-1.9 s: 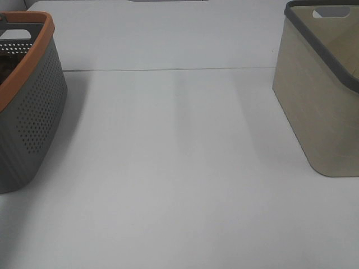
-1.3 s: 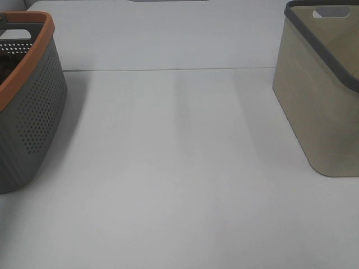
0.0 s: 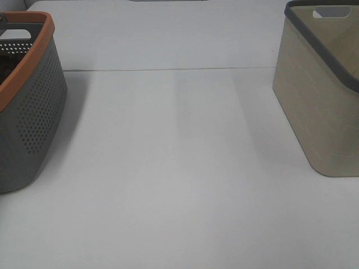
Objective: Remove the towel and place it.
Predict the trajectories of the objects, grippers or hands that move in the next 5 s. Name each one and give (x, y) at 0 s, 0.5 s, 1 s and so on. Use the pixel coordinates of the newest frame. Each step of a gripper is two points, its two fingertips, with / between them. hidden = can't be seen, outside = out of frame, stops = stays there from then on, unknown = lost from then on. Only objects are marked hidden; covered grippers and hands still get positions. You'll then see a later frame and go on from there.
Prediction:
brown towel: (6, 66) (6, 66) (6, 66) (6, 66) (6, 66) (6, 66) (6, 66) (6, 62) (10, 45) (18, 30) (103, 25)

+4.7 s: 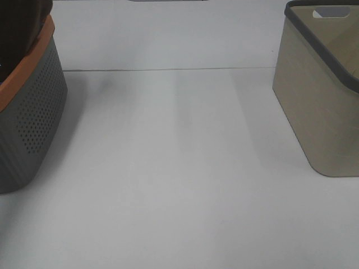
brown towel: (20, 27) (144, 24) (179, 27) (169, 34) (152, 36) (167, 39) (164, 40) (176, 40) (183, 41) (170, 42) (187, 39)
right gripper: outside outside outside outside outside outside outside (107, 44)/(140, 28) (117, 42)/(149, 29) (136, 40)/(166, 31) (155, 38)/(184, 32)

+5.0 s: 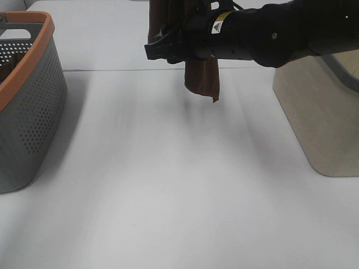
brown towel: (187, 39) (183, 39) (180, 38) (180, 37) (182, 36) (184, 35) (182, 37) (174, 40) (150, 51) (159, 62) (158, 54)
right gripper: (155, 38)/(184, 32) (157, 39)/(185, 34) (159, 39)/(186, 36) (162, 39)/(187, 38) (171, 39)/(182, 39) (175, 37)/(179, 37) (175, 43)/(178, 43) (174, 53)/(177, 53) (178, 66)/(181, 66) (203, 20)/(207, 20) (210, 22)/(213, 22)

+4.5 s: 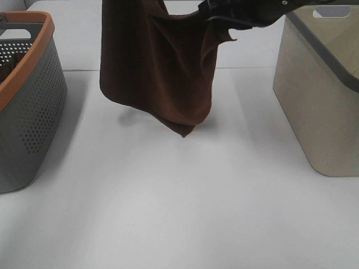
brown towel: (159, 63) (158, 54) (157, 46) (160, 40) (168, 37) (176, 35) (181, 40) (181, 54) (181, 69) (179, 81) (178, 93)
left gripper: outside outside outside outside outside outside outside outside (111, 30)/(114, 30) (111, 54)/(115, 53) (112, 78)/(115, 77)
right gripper: (203, 20)/(206, 20) (209, 22)/(213, 22) (216, 23)/(219, 23) (220, 24)/(223, 24) outside outside outside outside (242, 67)/(245, 67) (241, 80)/(245, 80) (241, 93)/(244, 93)

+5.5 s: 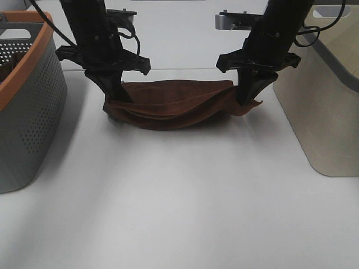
brown towel: (177, 104) (177, 110) (177, 117) (177, 119) (176, 136) stops
left gripper: (112, 100)/(116, 99) (107, 122)/(111, 121) (102, 144)/(107, 143) (103, 147)/(108, 147) (92, 142)/(119, 148) (80, 58)/(114, 62) outside outside outside outside outside
right gripper: (240, 105)/(244, 105) (242, 124)/(246, 124) (243, 143)/(247, 143) (242, 148)/(246, 148) (229, 152)/(257, 148) (235, 92)/(270, 88) (273, 43)/(315, 38) outside outside outside outside

